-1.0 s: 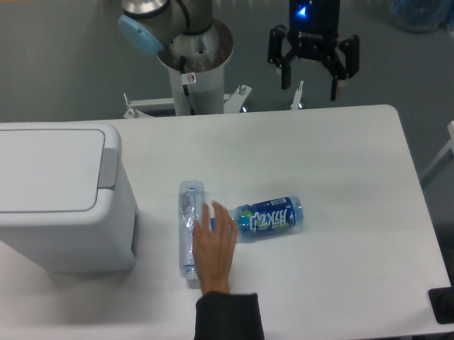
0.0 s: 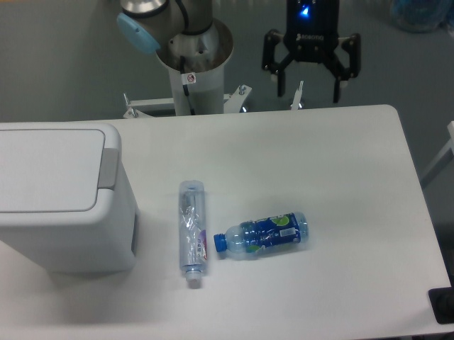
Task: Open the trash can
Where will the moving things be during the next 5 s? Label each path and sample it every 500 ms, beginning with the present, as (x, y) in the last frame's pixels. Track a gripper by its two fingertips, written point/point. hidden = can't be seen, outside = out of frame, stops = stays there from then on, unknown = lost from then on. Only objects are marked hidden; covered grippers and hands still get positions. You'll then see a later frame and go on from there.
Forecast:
white trash can lid: (48, 171) (48, 171) (48, 171) (48, 171) (48, 171) (48, 171) (48, 171) (48, 171) (34, 154) hidden hidden
blue-labelled plastic bottle: (264, 234) (262, 227) (260, 219) (260, 222) (261, 224) (261, 226) (261, 225) (260, 218) (261, 224) (263, 230) (263, 231)
gripper: (337, 100)/(286, 94) (289, 120)/(233, 121) (222, 149)/(165, 147) (181, 168)/(126, 163) (170, 173)/(117, 166) (166, 174)/(113, 167) (166, 179)/(114, 172) (166, 178)/(113, 171) (166, 177)/(114, 170) (167, 171)/(112, 164) (214, 160)/(158, 154)

